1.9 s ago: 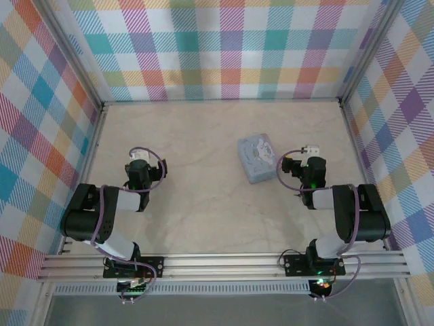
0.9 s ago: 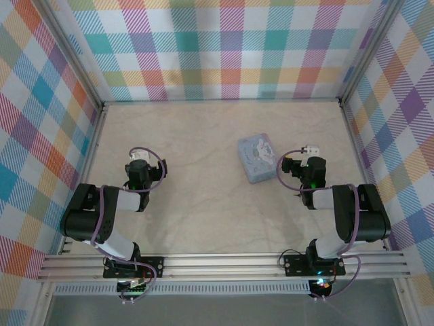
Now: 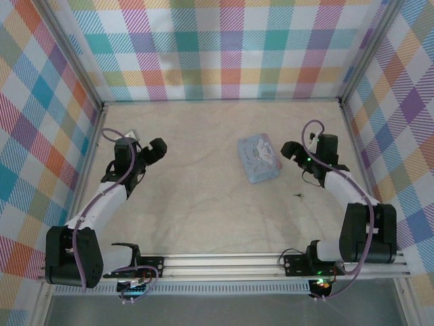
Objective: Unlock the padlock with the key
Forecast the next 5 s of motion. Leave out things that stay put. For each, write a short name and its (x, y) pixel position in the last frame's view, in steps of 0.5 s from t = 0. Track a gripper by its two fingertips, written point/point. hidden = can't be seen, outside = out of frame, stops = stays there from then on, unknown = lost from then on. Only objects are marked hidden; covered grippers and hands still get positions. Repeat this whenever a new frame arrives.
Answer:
light blue tin box: (259, 158) (251, 157) (245, 156) (243, 154) (240, 154) (230, 160) (224, 163) stops
small blue padlock: hidden hidden hidden hidden (248, 168) (233, 175) (224, 180) stops
robot's left gripper: (144, 154)/(162, 143) (167, 171)/(184, 164) (172, 178)/(189, 171) (182, 180)/(199, 173) (200, 171)/(217, 162) (202, 168)/(217, 160) (200, 166)/(214, 159) (188, 166)/(206, 160) (212, 187)/(229, 188) (220, 193)/(237, 197) (221, 192)/(237, 196)
robot's right gripper: (284, 148)/(299, 158) (259, 163)/(273, 170) (226, 171)/(241, 173) (238, 146)/(257, 149) (250, 134)/(265, 140) (240, 154)/(254, 158) (230, 163)/(246, 165) (253, 157)/(272, 162) (293, 181)/(308, 189) (292, 186)/(305, 193) (293, 191)/(305, 197)

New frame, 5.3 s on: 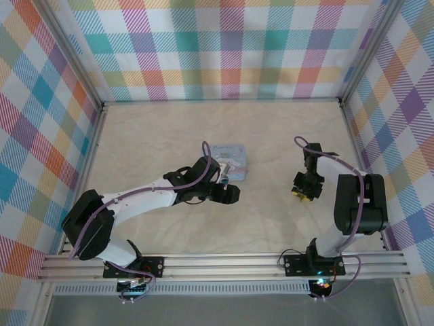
small silver keys on a ring: (299, 196) (295, 184) (290, 173) (266, 159) (254, 156) (250, 154) (248, 155) (245, 162) (242, 172) (242, 186) (243, 202)
robot's left gripper: (220, 192)/(237, 196) (220, 192)/(237, 196) (220, 190)/(236, 193) (231, 162)/(241, 162) (241, 156)/(247, 157) (245, 160)/(249, 160) (246, 159)/(246, 159) (240, 164)/(240, 164) (236, 175)/(236, 175) (239, 172)/(239, 172) (237, 169)/(239, 170)
robot's right gripper: (297, 193)/(304, 197) (299, 194)/(300, 194) (294, 175)/(294, 175) (267, 157)/(267, 157) (252, 154)/(252, 154) (252, 153)/(252, 153) (251, 152)/(251, 152) (253, 157)/(262, 162) (250, 168)/(256, 170) (244, 167)/(246, 166) (243, 167)/(246, 166)

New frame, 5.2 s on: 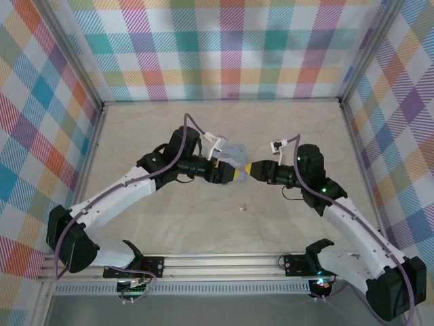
small silver keys on a ring: (243, 208) (242, 209) (242, 209) (242, 209) (254, 214) (301, 225) (310, 228) (310, 228) (310, 228) (308, 225) (307, 222)
robot's left gripper: (229, 170)/(237, 174) (200, 192)/(212, 193) (194, 200)/(206, 199) (194, 201)/(206, 200) (194, 201)/(206, 200) (196, 198)/(208, 197) (212, 195)/(225, 196) stops
robot's right gripper: (246, 167)/(251, 168) (244, 200)/(255, 202) (239, 207)/(250, 208) (241, 207)/(247, 208) (244, 208)/(244, 208) (247, 198)/(258, 200) (294, 198)/(315, 216) (301, 209)/(314, 226) (304, 214)/(314, 228) (305, 215)/(310, 225) (308, 219)/(308, 220)

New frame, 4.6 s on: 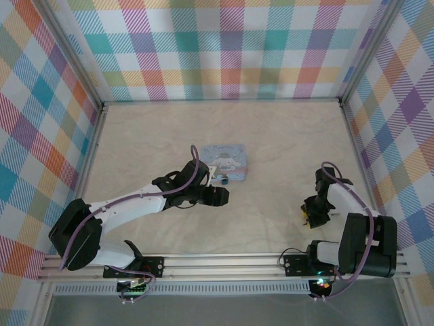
small silver keys on a ring: (307, 225) (307, 221) (303, 202) (262, 151) (252, 150) (242, 149) (233, 149) (232, 151) (231, 154) stops
robot's left gripper: (214, 196)/(227, 198) (214, 196)/(227, 198) (214, 193)/(227, 195) (215, 160)/(229, 161) (222, 142)/(228, 144) (234, 150)/(236, 151) (233, 152)/(234, 153) (230, 155)/(231, 156) (224, 154)/(228, 157) (229, 155)/(233, 156) (232, 156)/(233, 156)
robot's right gripper: (306, 217)/(310, 223) (308, 218)/(308, 219) (304, 200)/(304, 201) (264, 152)/(265, 153) (233, 152)/(233, 152) (233, 149)/(233, 149) (232, 149)/(233, 149) (233, 152)/(233, 152) (233, 154)/(233, 154) stops

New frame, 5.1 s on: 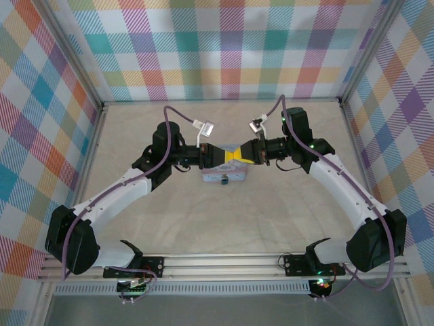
small silver keys on a ring: (233, 156) (234, 156) (234, 155) (234, 155) (235, 156) (235, 156) (235, 158) (237, 167) (236, 175) (234, 178) (232, 181)
robot's left gripper: (232, 156)/(233, 156) (233, 156)/(235, 158) (234, 156)/(234, 156) (232, 155)/(235, 157) (234, 157)/(238, 159) (235, 160)/(236, 160) (235, 160)/(235, 160) (233, 166)/(233, 166) (231, 183)/(232, 183) stops
robot's right gripper: (233, 156)/(233, 156) (234, 156)/(234, 156) (234, 155)/(234, 155) (235, 154)/(235, 155) (236, 153)/(236, 153) (237, 152)/(237, 152) (238, 153)/(238, 153) (245, 152)/(249, 155) (239, 170)/(243, 172) (233, 176)/(235, 176) (233, 179)/(233, 179)

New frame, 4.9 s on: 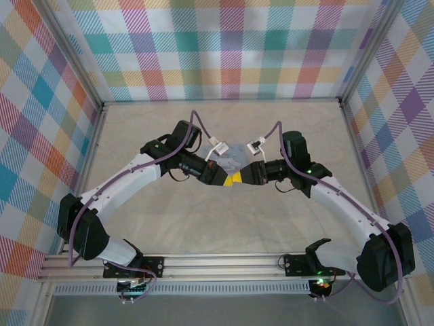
small silver keys on a ring: (233, 181) (232, 181) (235, 168) (235, 160) (236, 153) (237, 152) (237, 154) (235, 161) (233, 182) stops
robot's left gripper: (232, 184)/(232, 184) (230, 183)/(230, 183) (216, 169)/(221, 168) (224, 155)/(227, 154) (231, 154)/(233, 154) (234, 154)/(234, 154) (234, 155)/(234, 155) (230, 162)/(230, 162) (228, 184)/(228, 184) stops
robot's right gripper: (233, 179)/(233, 179) (234, 178)/(234, 178) (239, 165)/(239, 165) (238, 157)/(238, 157) (240, 152)/(240, 152) (240, 150)/(240, 150) (240, 150)/(241, 151) (252, 160)/(262, 163) (237, 170)/(241, 171) (233, 178)/(235, 177) (233, 183)/(234, 182)

